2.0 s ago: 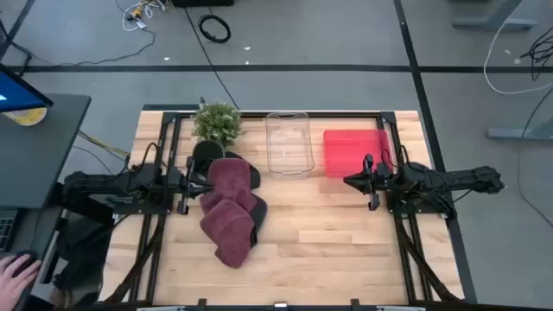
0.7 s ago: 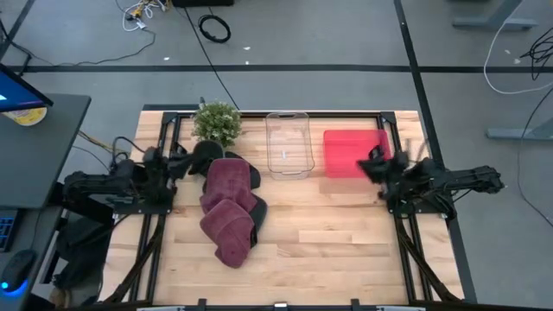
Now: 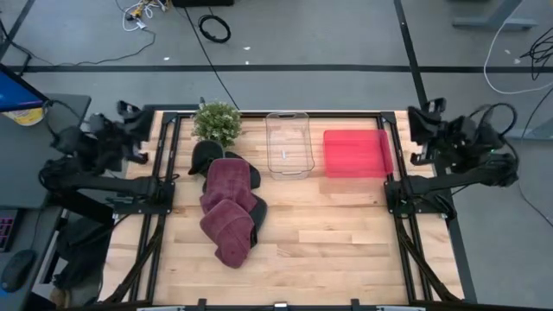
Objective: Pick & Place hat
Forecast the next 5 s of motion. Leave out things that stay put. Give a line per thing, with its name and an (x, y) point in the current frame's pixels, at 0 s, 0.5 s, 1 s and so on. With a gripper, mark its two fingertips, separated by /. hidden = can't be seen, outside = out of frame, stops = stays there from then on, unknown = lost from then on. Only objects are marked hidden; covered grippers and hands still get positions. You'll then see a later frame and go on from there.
maroon cap: (228, 232) (228, 232) (228, 232) (228, 232) (228, 232) (228, 232) (228, 233) (229, 234) (235, 218) (245, 192) (256, 165)
robot's left gripper: (162, 109)/(162, 111) (220, 149)/(221, 154) (220, 140)/(221, 146) (218, 136)/(218, 142) (222, 147)/(223, 155) (215, 190)/(216, 197) (208, 208)/(213, 216) (209, 220)/(211, 230) (199, 237)/(200, 237) (206, 219)/(206, 219) (223, 179)/(223, 179)
robot's right gripper: (405, 110)/(405, 108) (354, 135)/(354, 132) (357, 122)/(358, 117) (361, 125)/(361, 120) (336, 151)/(337, 139) (321, 165)/(323, 153) (319, 165)/(321, 153) (319, 164)/(321, 153) (319, 164)/(321, 153) (318, 163)/(320, 152) (316, 159)/(317, 149)

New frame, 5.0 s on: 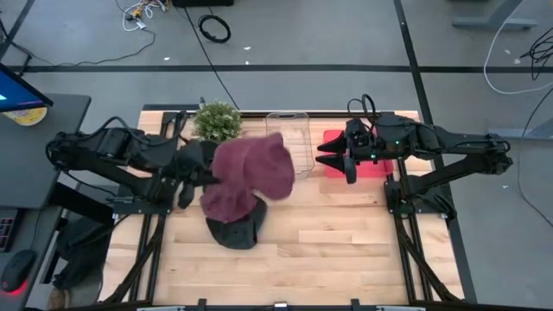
maroon cap: (256, 165) (261, 143) (262, 135) (265, 134) (288, 145) (330, 154) (353, 143) (361, 141) (368, 141) (370, 147) (368, 151)
robot's left gripper: (223, 179)/(223, 179) (229, 163)/(229, 164) (231, 158)/(231, 159) (235, 156)/(235, 158) (237, 146)/(239, 154) (233, 135)/(239, 151) (238, 136)/(244, 151) (248, 143)/(253, 159) (248, 142)/(254, 157) stops
robot's right gripper: (316, 159)/(317, 149) (310, 159)/(311, 145) (290, 163)/(283, 149) (290, 160)/(289, 160) (301, 147)/(300, 146) (334, 127)/(333, 127) (354, 125)/(354, 125) (357, 127)/(357, 126) (363, 127)/(364, 127) (364, 136)/(364, 136) (356, 133)/(357, 133)

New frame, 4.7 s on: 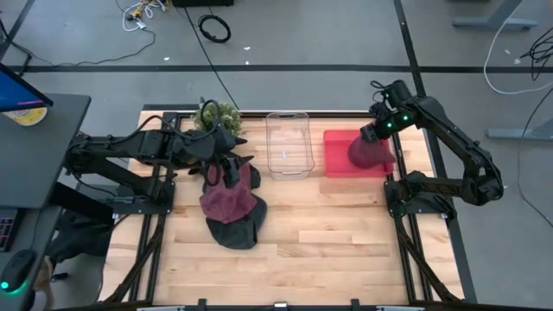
robot's left gripper: (248, 141)/(254, 156) (247, 136)/(254, 151) (247, 136)/(254, 150) (247, 136)/(254, 150) (247, 136)/(254, 150) (247, 137)/(253, 152) (240, 158)/(245, 172) (227, 184)/(230, 197) (228, 171)/(230, 185) (235, 154)/(234, 168) (235, 158)/(234, 169)
robot's right gripper: (362, 139)/(363, 138) (358, 133)/(359, 133) (366, 136)/(367, 136) (369, 148)/(370, 147) (372, 149)/(375, 148) (373, 137)/(386, 135) (366, 124)/(375, 121) (342, 138)/(345, 136) (328, 155)/(325, 154) (327, 161)/(324, 159) (326, 164)/(323, 162)

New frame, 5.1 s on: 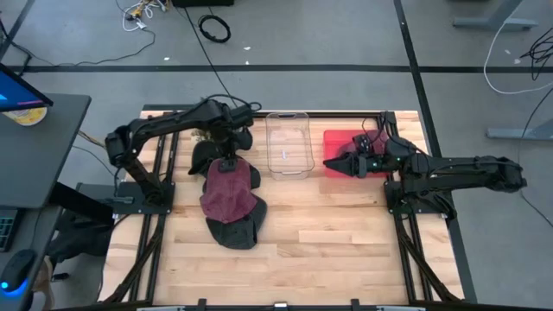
maroon cap: (228, 190) (228, 187) (248, 160) (268, 133) (289, 106) (294, 106) (296, 107) (294, 106) (295, 105) (297, 110) (299, 116)
robot's left gripper: (235, 159)/(235, 170) (229, 168)/(229, 169) (232, 159)/(232, 160) (242, 122)/(241, 123) (250, 98)/(250, 98) (264, 98)/(264, 98) stops
robot's right gripper: (326, 165)/(323, 163) (326, 166)/(323, 163) (326, 166)/(323, 163) (335, 160)/(327, 157) (341, 145)/(333, 140) (334, 143)/(326, 134) (324, 135)/(311, 123) (317, 141)/(305, 128) (305, 124)/(304, 116) (299, 124)/(294, 117) (299, 129)/(299, 128)

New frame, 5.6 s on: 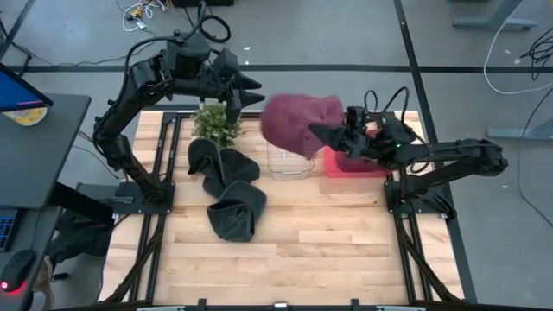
maroon cap: (302, 124) (339, 137) (359, 142) (355, 147) stops
robot's left gripper: (261, 86)/(265, 98) (254, 100)/(259, 114) (259, 115)/(262, 130) (260, 121)/(263, 137) (260, 122)/(263, 139) (260, 122)/(263, 139) (260, 121)/(263, 137) (260, 121)/(263, 137) (263, 122)/(266, 139) (269, 129)/(272, 145) (271, 126)/(274, 143)
robot's right gripper: (310, 125)/(310, 125) (337, 132)/(337, 132) (348, 139)/(348, 139) (344, 143)/(344, 143) (342, 147)/(342, 147) (345, 146)/(345, 146) (345, 143)/(345, 143) (346, 144)/(346, 144) (362, 145)/(362, 145) (362, 145)/(364, 144) (362, 152)/(373, 144)

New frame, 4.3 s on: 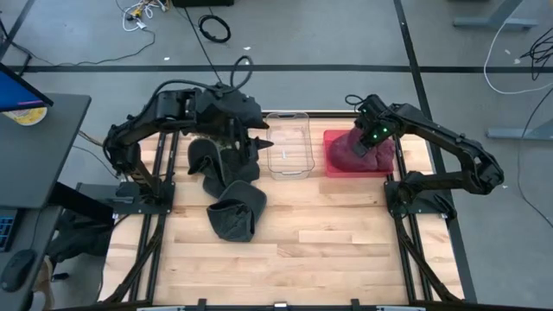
robot's left gripper: (269, 128)/(273, 144) (269, 129)/(272, 145) (282, 126)/(285, 139) (303, 168)/(303, 168) (243, 147)/(243, 147) (218, 185)/(218, 186) (218, 197)/(224, 209) (211, 199)/(220, 219) (216, 203)/(223, 219) (220, 208)/(221, 209) (217, 205)/(217, 206)
robot's right gripper: (361, 144)/(361, 144) (361, 152)/(370, 147) (361, 137)/(373, 129) (362, 129)/(372, 122) (341, 137)/(347, 133) (312, 163)/(314, 159) (307, 172)/(307, 169) stops

